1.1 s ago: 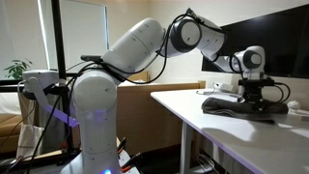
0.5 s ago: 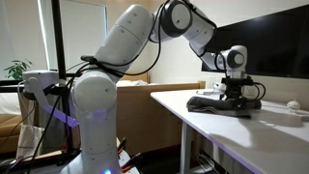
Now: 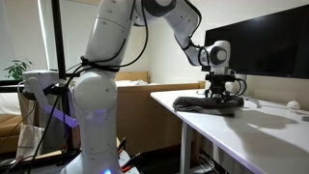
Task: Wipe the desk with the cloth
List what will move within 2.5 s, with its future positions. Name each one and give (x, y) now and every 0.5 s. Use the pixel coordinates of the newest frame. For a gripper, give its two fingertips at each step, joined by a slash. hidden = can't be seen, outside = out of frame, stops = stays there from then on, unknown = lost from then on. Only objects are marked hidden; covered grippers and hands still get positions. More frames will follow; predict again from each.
dark grey cloth: (207, 105) (200, 107) (192, 108) (186, 109) stops
gripper: (216, 107)/(215, 107) (198, 100)/(196, 100) (189, 91)/(180, 91) (196, 85)/(181, 85) (216, 86)/(196, 85) (233, 102)/(208, 98)

